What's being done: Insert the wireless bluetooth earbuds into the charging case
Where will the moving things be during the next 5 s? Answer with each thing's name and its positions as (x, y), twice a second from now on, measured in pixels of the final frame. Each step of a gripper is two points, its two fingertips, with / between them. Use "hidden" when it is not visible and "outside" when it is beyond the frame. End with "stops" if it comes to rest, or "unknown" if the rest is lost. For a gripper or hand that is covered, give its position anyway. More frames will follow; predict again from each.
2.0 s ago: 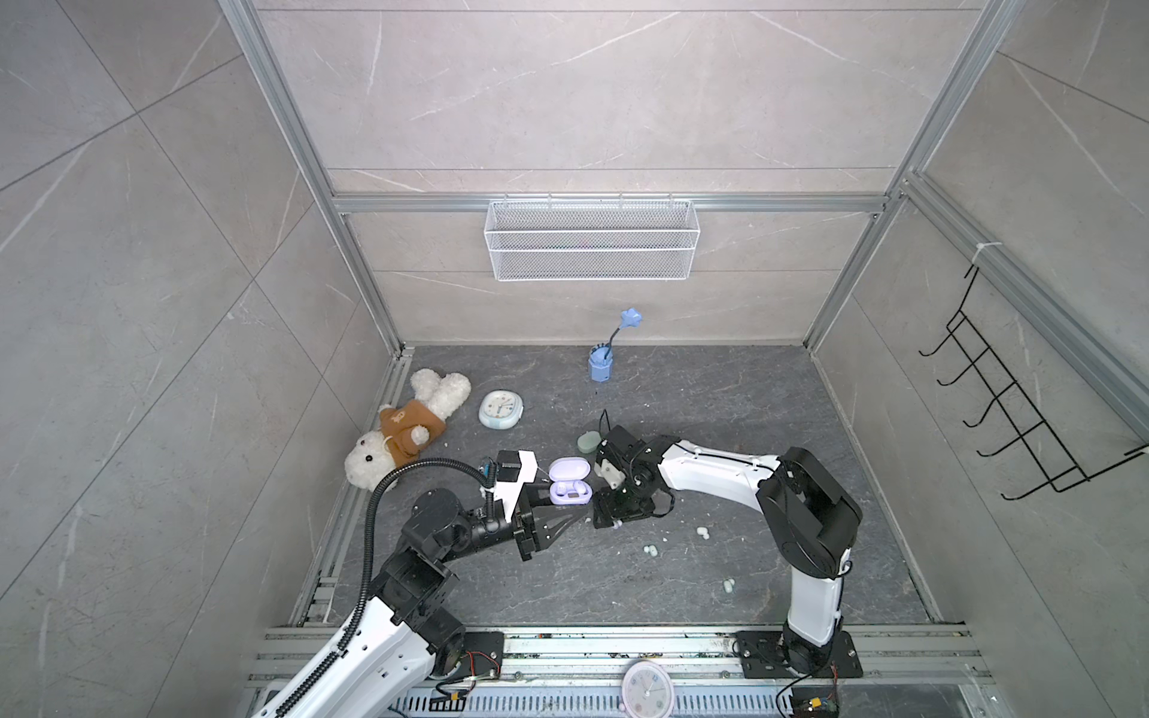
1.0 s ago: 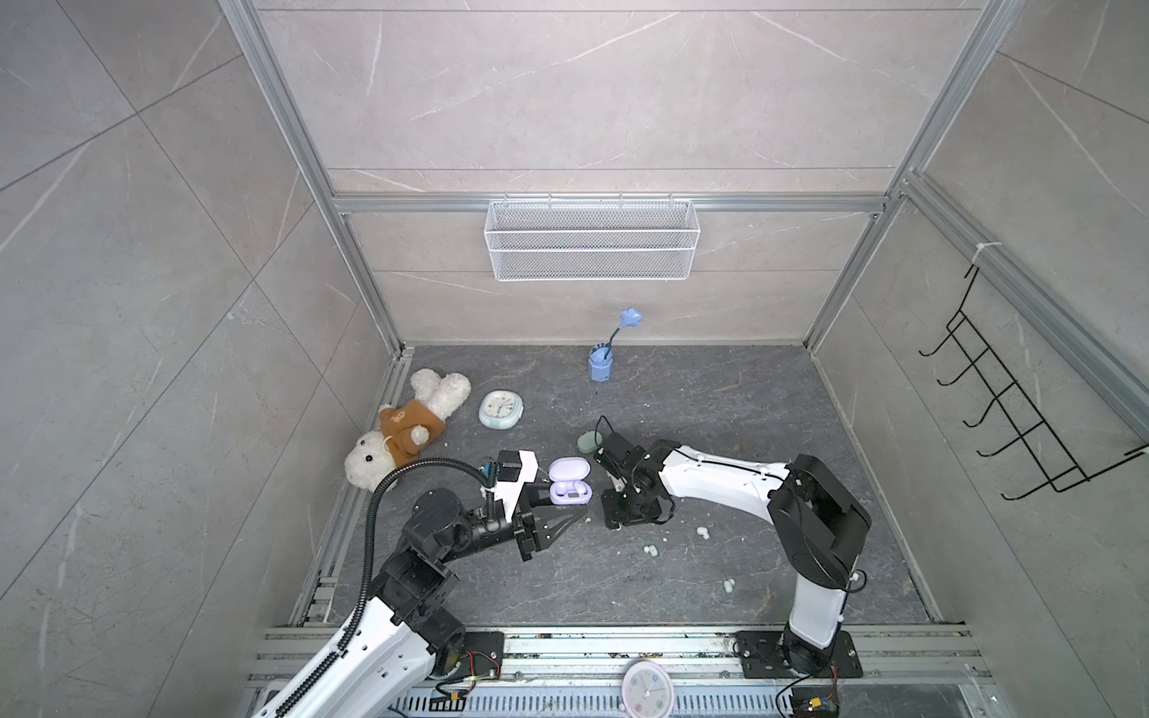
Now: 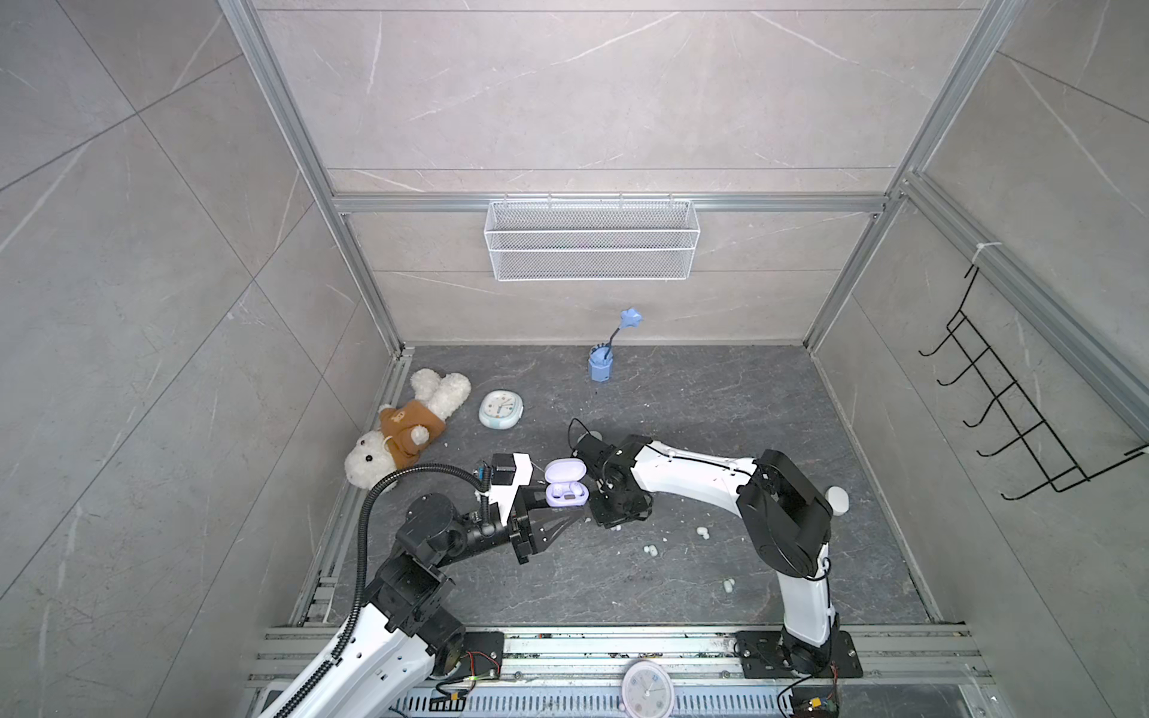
purple charging case: (566, 483) (566, 483) (566, 483) (566, 483) (573, 478) (580, 474) (610, 456) (637, 444) stops
purple earbud: (616, 528) (616, 528) (616, 528) (616, 528) hidden hidden (666, 456) hidden hidden hidden hidden
robot's left gripper: (576, 488)/(583, 508) (576, 488)/(583, 508) (576, 488)/(583, 508) (576, 488)/(583, 508) (577, 488)/(585, 507) (587, 482)/(595, 500) (615, 465)/(622, 483) (647, 449)/(652, 468) (656, 451)/(660, 472) stops
robot's right gripper: (606, 523)/(618, 519) (606, 523)/(615, 520) (607, 524)/(615, 522) (608, 525)/(615, 523) (614, 525)/(620, 523) (637, 490)/(643, 490) (662, 448)/(668, 449) (654, 434)/(659, 436) (645, 432)/(649, 434) (635, 440)/(640, 442) (636, 443)/(640, 445)

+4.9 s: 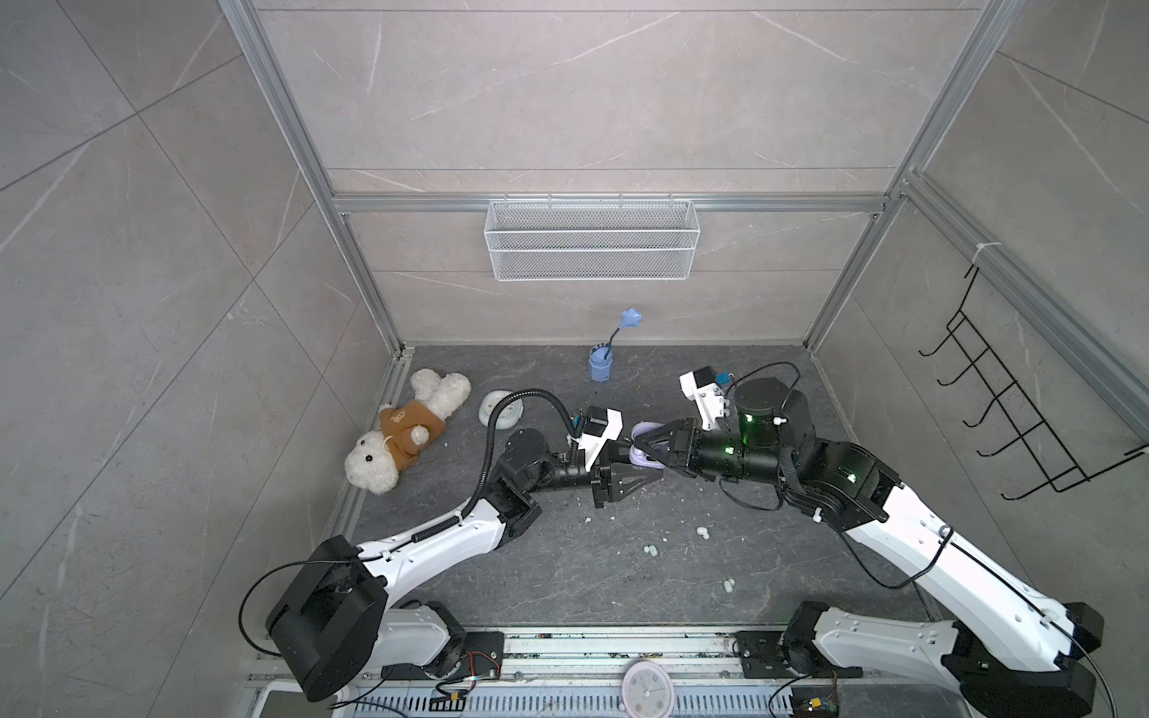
purple charging case: (646, 445) (646, 447) (648, 449) (649, 449) (650, 449) (651, 457) (650, 463) (647, 466) (651, 468) (658, 469) (695, 466)
robot's left gripper: (657, 452)/(661, 473) (658, 453)/(661, 474) (658, 454)/(661, 474) (657, 454)/(661, 474) (657, 454)/(661, 475) (657, 455)/(660, 475) (656, 460)/(660, 480) (655, 465)/(660, 486) (655, 468)/(660, 489) stops
robot's right gripper: (635, 442)/(640, 444) (636, 444)/(643, 447) (636, 441)/(652, 448) (658, 426)/(675, 433) (649, 412)/(668, 418) (645, 438)/(662, 441) (645, 448)/(683, 456) (633, 462)/(674, 470) (631, 467)/(662, 474) (632, 467)/(660, 474) (673, 454)/(702, 463)

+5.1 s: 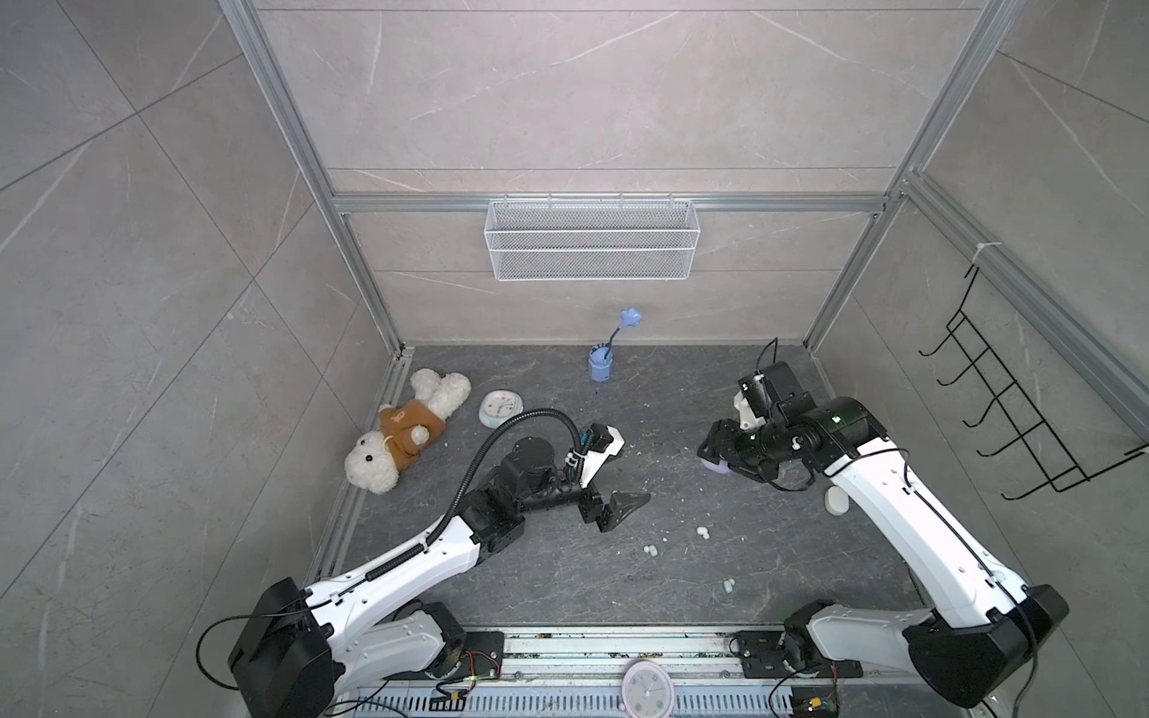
purple charging case: (716, 463) (768, 461) stops
white charging case: (837, 501) (837, 501) (837, 501) (837, 501) (837, 501) (837, 501) (835, 498) (817, 488) stops
robot's left gripper: (624, 453)/(649, 498) (603, 458)/(632, 499) (599, 459)/(629, 500) (604, 457)/(634, 497) (594, 440)/(626, 472) (578, 433)/(612, 458) stops
robot's right gripper: (699, 453)/(728, 465) (757, 451)/(782, 467) (754, 458)/(777, 474) (745, 451)/(781, 475) (781, 440)/(822, 468) (816, 460)/(857, 492) (807, 471)/(846, 501) (789, 463)/(825, 492) (801, 478)/(836, 501) (806, 490)/(839, 510) (803, 478)/(838, 508)

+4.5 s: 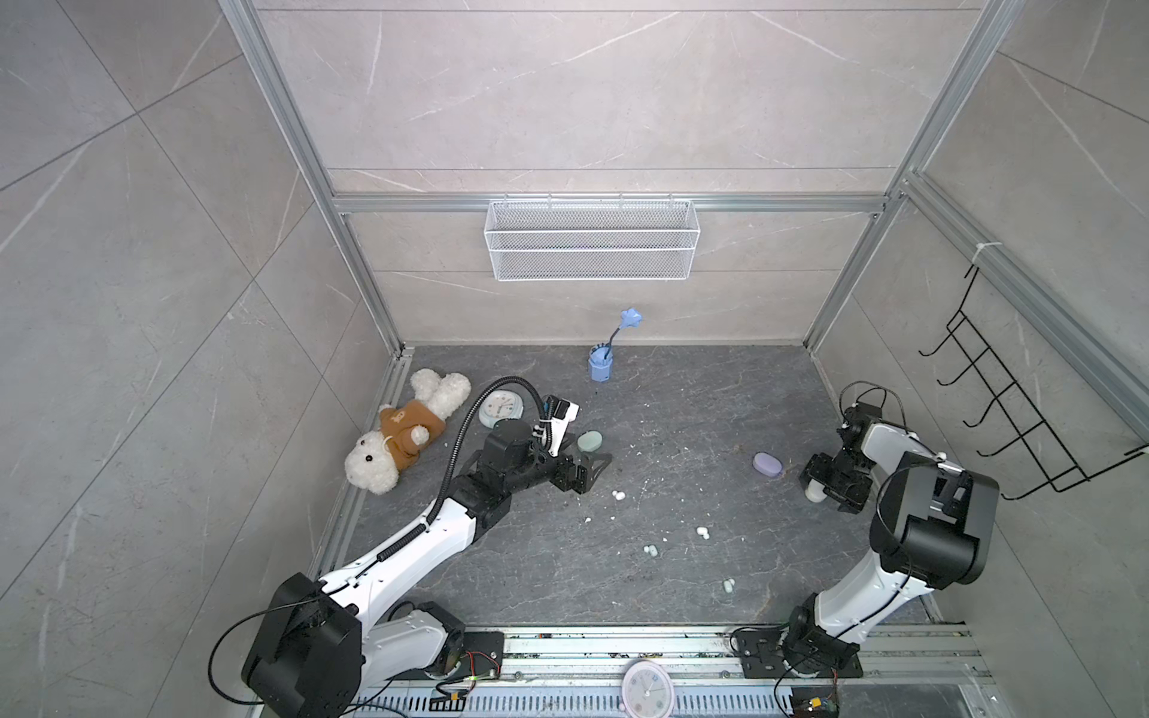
white charging case: (817, 488) (819, 489) (821, 490) (822, 491) (822, 491) (819, 494) (800, 494) (757, 482) (701, 472) (655, 473) (632, 477)
robot's left gripper: (576, 437)/(610, 458) (576, 437)/(610, 458) (576, 438)/(610, 458) (574, 437)/(609, 457) (574, 437)/(609, 457) (574, 438)/(608, 458) (583, 446)/(614, 467) (604, 461)/(630, 490) (615, 464)/(635, 501) (615, 468)/(628, 510) (616, 472)/(625, 507)
robot's right gripper: (805, 488)/(838, 509) (803, 481)/(839, 510) (810, 472)/(833, 505) (815, 476)/(832, 507) (815, 479)/(829, 507) (812, 481)/(825, 506) (791, 484)/(807, 510) (741, 474)/(763, 498) (690, 456)/(715, 471) (628, 466)/(650, 475) (614, 473)/(635, 481)

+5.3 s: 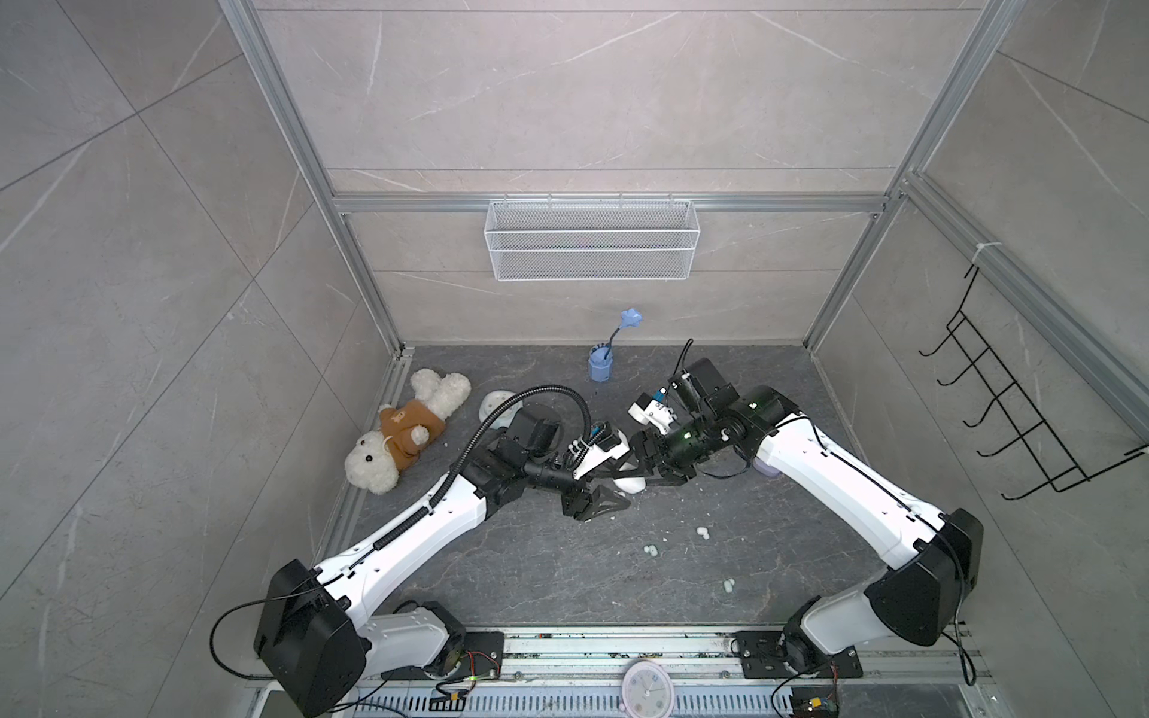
robot's left gripper: (620, 475)/(628, 506) (627, 477)/(633, 502) (630, 480)/(635, 507) (630, 483)/(633, 510) (629, 484)/(632, 506) (629, 485)/(632, 506) (628, 487)/(630, 509) (630, 488)/(633, 508) (646, 475)/(648, 496) stops
robot's right gripper: (613, 475)/(634, 482) (612, 480)/(632, 486) (612, 482)/(631, 488) (609, 482)/(628, 489) (609, 483)/(627, 491) (608, 483)/(628, 491) (616, 474)/(639, 484) (649, 469)/(678, 469) (647, 491)/(676, 463) (642, 489)/(672, 459) (647, 470)/(682, 440)

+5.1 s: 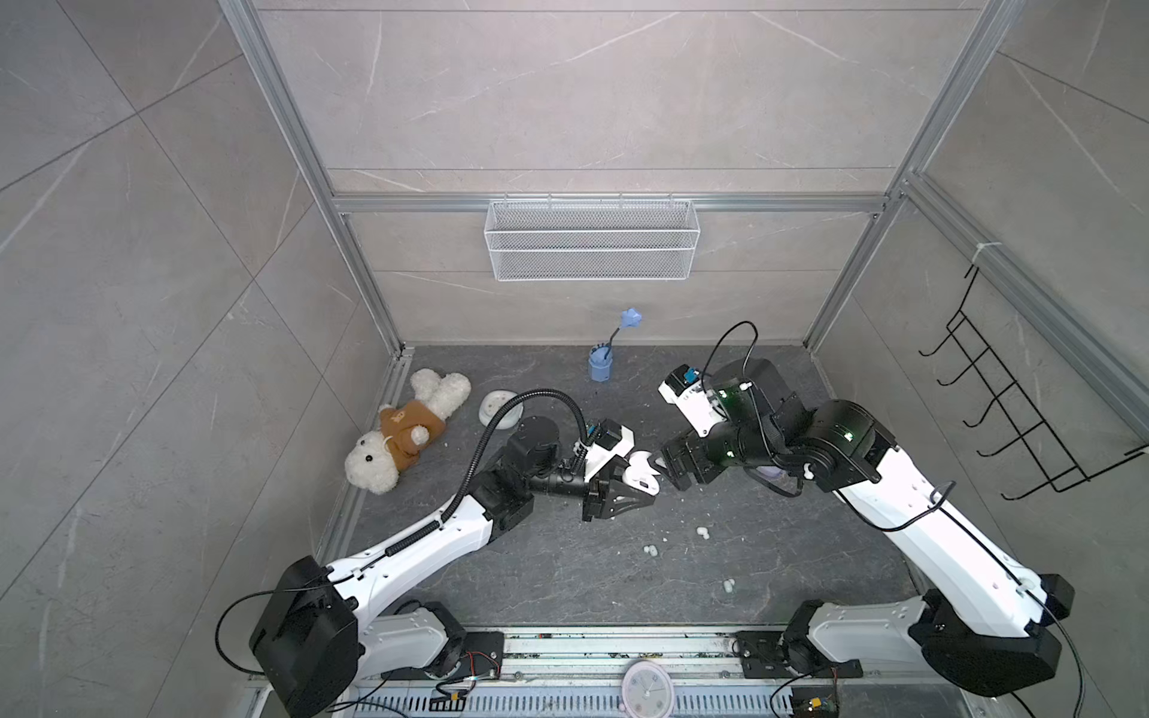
white charging case: (643, 472) (637, 479) (629, 484) (623, 484) (626, 478) stops
robot's left gripper: (651, 481)/(653, 502) (648, 483)/(650, 504) (635, 491)/(639, 512) (627, 493)/(632, 514) (636, 484)/(641, 504) stops
robot's right gripper: (650, 461)/(688, 434) (652, 460)/(691, 434) (673, 460)/(718, 447) (686, 501)/(729, 512) (676, 510)/(716, 525) (671, 511)/(708, 527) (671, 514)/(708, 530) (669, 519)/(706, 535) (660, 520)/(698, 534) stops

